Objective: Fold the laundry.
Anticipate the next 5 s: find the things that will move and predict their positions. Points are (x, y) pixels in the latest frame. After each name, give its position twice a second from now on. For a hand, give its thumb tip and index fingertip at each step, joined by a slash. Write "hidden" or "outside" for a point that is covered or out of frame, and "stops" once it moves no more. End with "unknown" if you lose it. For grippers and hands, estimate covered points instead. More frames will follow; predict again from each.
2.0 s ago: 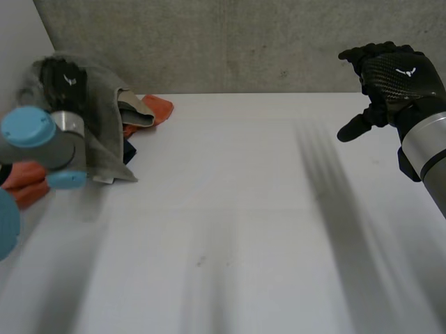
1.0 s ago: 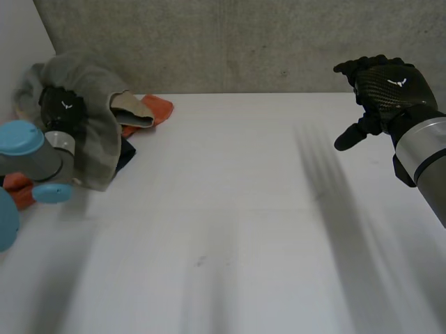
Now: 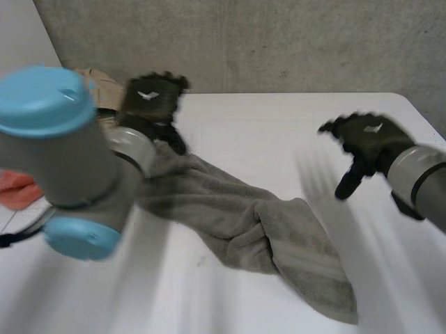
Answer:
gray towel: (247, 226) (247, 226) (253, 196) (266, 189) (258, 192) (259, 192) (254, 189) (247, 184) (251, 123) (254, 62) (249, 180)
left robot hand: (183, 152)/(187, 83) (126, 193)/(144, 154) (145, 173)/(152, 153) (152, 185)/(159, 151) (140, 181)/(153, 125) (133, 204)/(157, 158) (151, 197)/(171, 164) (146, 164)/(156, 141) (130, 111)/(133, 88) (115, 58)/(109, 35) (135, 207)/(138, 169)
right robot hand: (339, 196)/(320, 129) (282, 244)/(266, 202) (305, 176)/(294, 144) (334, 156)/(317, 118) (343, 187)/(324, 135) (323, 235)/(305, 191) (317, 206)/(313, 177) (324, 189)/(320, 154) (355, 124)/(347, 92) (385, 58)/(374, 30) (341, 202)/(325, 177)

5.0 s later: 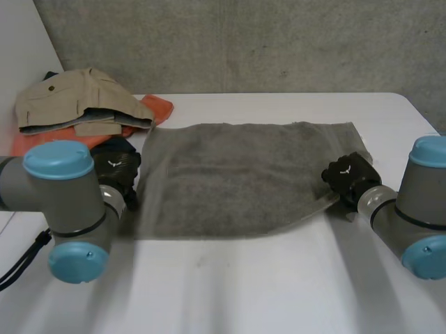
gray towel: (249, 180) (249, 182) (249, 182) (252, 181) (252, 174) (261, 158) (260, 93) (263, 116) (267, 173) (262, 204) (259, 208)
left robot hand: (135, 207)/(138, 169) (115, 248)/(142, 207) (127, 239)/(146, 207) (137, 219)/(153, 190) (125, 182)/(135, 157) (132, 126)/(138, 104) (135, 90)/(138, 70) (137, 137)/(141, 117) (137, 191)/(145, 169) (127, 217)/(138, 192) (132, 192)/(143, 148)
right robot hand: (341, 202)/(325, 177) (342, 210)/(327, 184) (341, 216)/(325, 189) (341, 216)/(325, 189) (366, 193)/(348, 165) (386, 140)/(373, 112) (381, 93)/(374, 65) (382, 146)/(376, 121) (383, 197)/(377, 173) (382, 181)/(372, 162) (366, 154)/(350, 121)

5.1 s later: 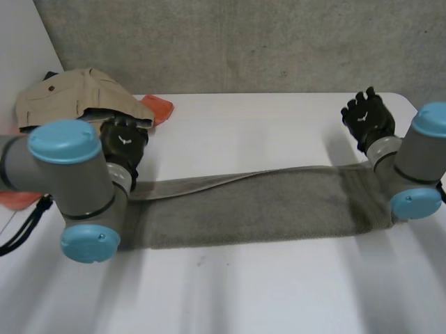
gray towel: (258, 207) (258, 207) (258, 207) (289, 209) (292, 205) (272, 217) (253, 217) (246, 218) (245, 218) (242, 219) (287, 182)
left robot hand: (134, 184)/(145, 136) (141, 215)/(165, 154) (130, 169)/(148, 122) (131, 152)/(138, 100) (142, 156)/(151, 97) (186, 170)/(215, 99) (167, 185)/(184, 112) (194, 213)/(206, 146) (236, 231)/(258, 168) (253, 220)/(303, 150) (260, 212)/(322, 137)
right robot hand: (362, 148)/(344, 111) (406, 200)/(383, 146) (403, 230)/(383, 188) (408, 201)/(399, 178) (296, 191)/(268, 154) (287, 224)/(250, 163) (253, 248)/(209, 195) (264, 246)/(232, 193) (286, 241)/(270, 183) (279, 257)/(267, 197) (316, 202)/(309, 157)

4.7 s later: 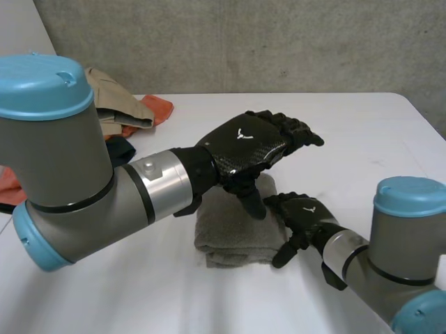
gray towel: (241, 219) (317, 157) (420, 139) (422, 141) stops
khaki shorts: (82, 104) (82, 104) (82, 104) (82, 104) (82, 104) (82, 104) (82, 104) (91, 93) (213, 186) (244, 212) (252, 197)
left robot hand: (260, 216)/(321, 143) (260, 210)/(323, 133) (262, 203)/(323, 125) (148, 148)/(173, 84) (82, 115)/(85, 64) (88, 115)/(91, 74) (94, 115)/(97, 84) (118, 88)/(119, 55) (257, 209)/(273, 146) (244, 209)/(263, 164) (219, 189)/(238, 153)
right robot hand: (277, 264)/(266, 202) (343, 161)/(339, 127) (440, 153)/(439, 136) (394, 150)/(383, 99) (367, 156)/(350, 85) (370, 175)/(351, 105) (373, 193)/(352, 125) (374, 205)/(353, 137) (382, 207)/(361, 140) (344, 226)/(330, 177) (316, 194)/(306, 157)

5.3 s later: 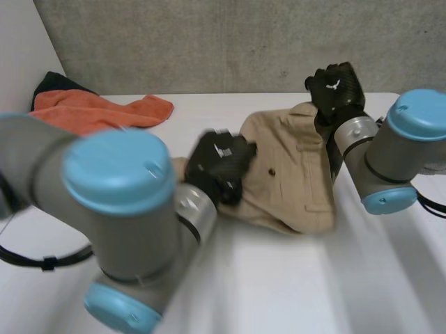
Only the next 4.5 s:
khaki shorts: (265, 174) (263, 200) (263, 200) (259, 172) (246, 101) (266, 150) (272, 170) (271, 173) (271, 171) (272, 168)
left robot hand: (234, 200)/(252, 150) (201, 230)/(215, 175) (177, 266)/(191, 232) (192, 261)/(207, 230) outside (186, 63)/(178, 6) (194, 177)/(200, 131) (206, 247)/(221, 210) (216, 211)/(229, 178) (220, 192)/(232, 164)
right robot hand: (321, 127)/(308, 87) (342, 186)/(323, 125) (341, 263)/(315, 212) (339, 245)/(320, 209) outside (344, 99)/(358, 40) (363, 181)/(349, 129) (374, 238)/(343, 196) (368, 224)/(344, 190) (367, 214)/(344, 181)

